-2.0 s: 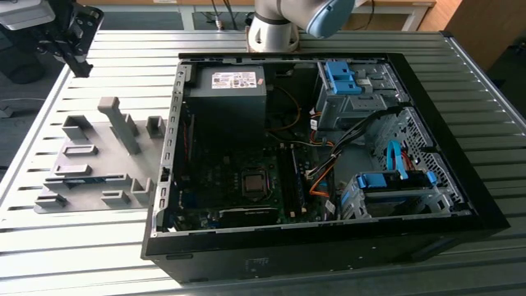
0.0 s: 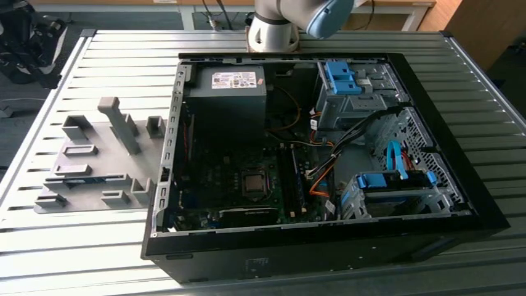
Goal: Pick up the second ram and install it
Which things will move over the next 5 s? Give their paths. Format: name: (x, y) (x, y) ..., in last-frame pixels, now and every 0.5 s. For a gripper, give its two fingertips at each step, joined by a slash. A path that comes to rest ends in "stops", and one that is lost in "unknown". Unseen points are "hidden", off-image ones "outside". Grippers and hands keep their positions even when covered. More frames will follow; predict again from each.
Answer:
gripper: (56, 91)/(55, 91) (48, 99)/(48, 99) (41, 105)/(41, 105) (37, 108)/(37, 108) stops

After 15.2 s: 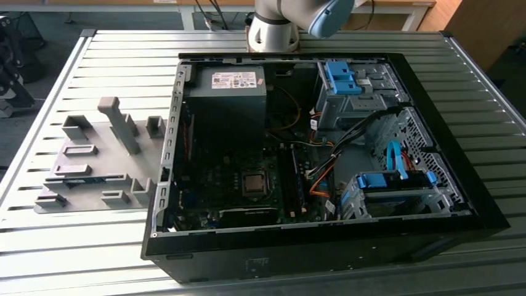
gripper: (27, 113)/(27, 113) (27, 114)/(27, 114) (27, 114)/(27, 115) (28, 115)/(28, 116) (29, 117)/(29, 117) (30, 118)/(30, 118) (31, 119)/(31, 120) (33, 121)/(33, 121) (35, 122)/(35, 123) (37, 120)/(35, 127) (39, 119)/(35, 131)

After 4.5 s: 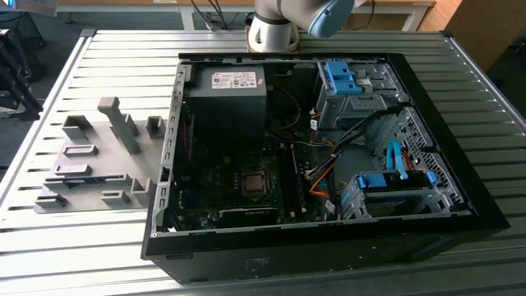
gripper: (37, 120)/(35, 127) (39, 119)/(35, 131) (43, 123)/(38, 134) (47, 127)/(42, 138) (50, 130)/(44, 141) (50, 130)/(45, 141) (50, 130)/(45, 141) (50, 130)/(45, 141) (51, 131)/(45, 142) (53, 132)/(47, 144) (55, 134)/(49, 145)

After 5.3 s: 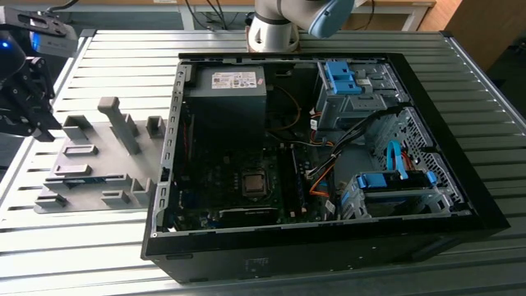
gripper: (56, 136)/(50, 147) (58, 138)/(52, 149) (61, 141)/(55, 152) (63, 145)/(57, 156) (65, 148)/(60, 159) (67, 151)/(62, 162) (69, 153)/(64, 164) (71, 156)/(66, 167) stops

